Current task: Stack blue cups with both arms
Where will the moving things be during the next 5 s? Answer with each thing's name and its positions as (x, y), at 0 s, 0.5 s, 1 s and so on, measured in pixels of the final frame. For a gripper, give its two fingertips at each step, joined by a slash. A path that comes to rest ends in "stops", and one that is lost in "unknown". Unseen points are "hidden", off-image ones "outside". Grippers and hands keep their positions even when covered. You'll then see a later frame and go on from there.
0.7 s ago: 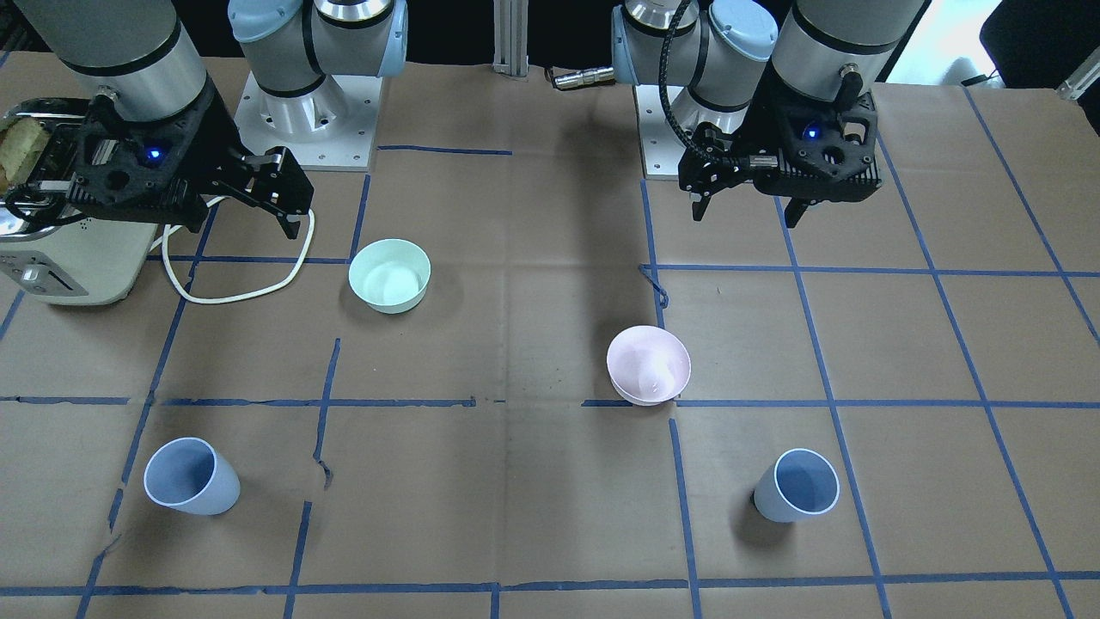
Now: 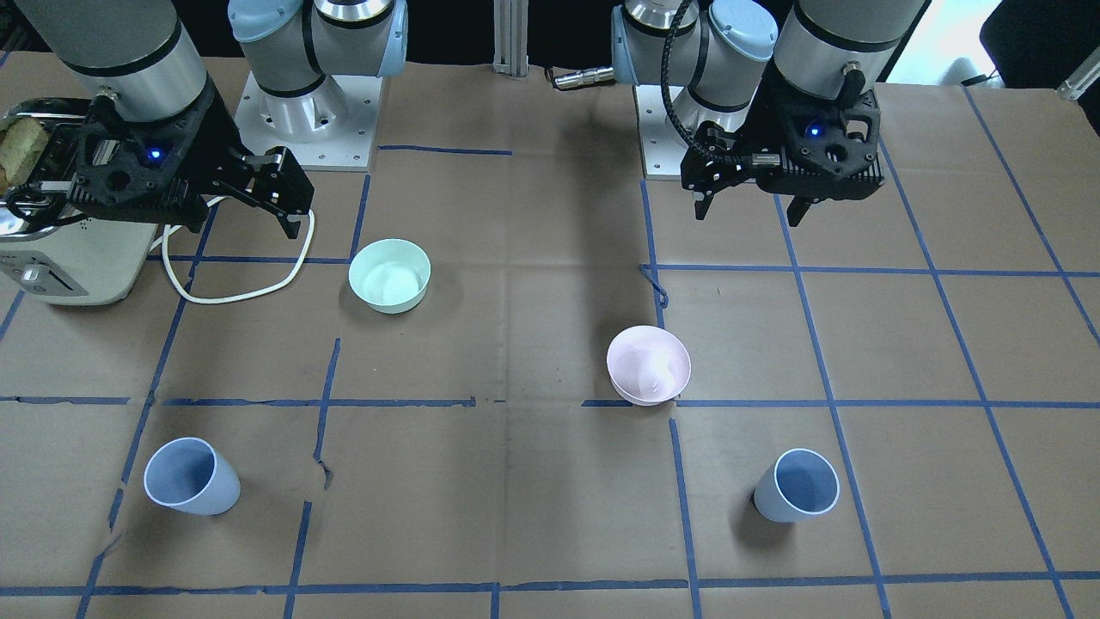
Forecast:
blue cup: (191, 476) (191, 476) (191, 476) (191, 476) (191, 476) (191, 476) (181, 461) (160, 429) (164, 407) (177, 387) (190, 368)
blue cup: (796, 487) (796, 487) (796, 487) (795, 487) (793, 489) (790, 491) (720, 485) (579, 473) (536, 469) (525, 467) (514, 466)
robot's left gripper: (788, 221)/(703, 215) (800, 276)/(717, 271) (838, 424)/(760, 425) (827, 481)/(754, 482) (796, 487)/(741, 487) (766, 490)/(760, 490) (715, 501)/(712, 501) (543, 476)/(540, 476) (493, 461)/(490, 461) (495, 455)/(465, 454) (574, 407)/(496, 398)
robot's right gripper: (293, 234)/(205, 227) (271, 244)/(181, 240) (141, 331)/(44, 331) (107, 431)/(8, 437) (151, 469)/(64, 476) (183, 464)/(108, 470) (175, 464)/(144, 467) (129, 445)/(125, 445) (98, 346)/(93, 346) (102, 326)/(97, 326) (128, 349)/(123, 348)

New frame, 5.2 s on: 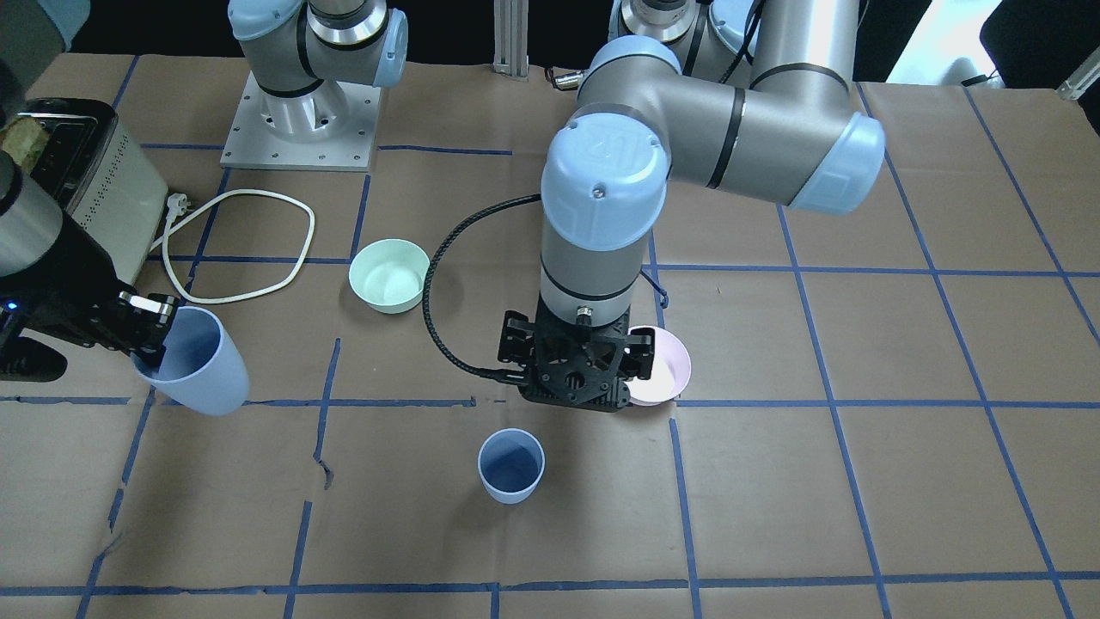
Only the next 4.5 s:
blue cup: (194, 361) (319, 379) (443, 397) (499, 419) (507, 444) (511, 456) stops
robot's left gripper: (616, 384)/(537, 374) (739, 317)/(658, 306) (773, 250)/(687, 240) (777, 240)/(691, 232) (784, 228)/(699, 227) stops
robot's right gripper: (161, 359)/(156, 358) (315, 384)/(310, 384) (461, 393)/(457, 392) (486, 428)/(482, 427) (483, 436)/(479, 435) (490, 452)/(458, 445) (447, 426)/(364, 410) (315, 281)/(224, 270) (288, 213)/(202, 200) (301, 222)/(217, 207)

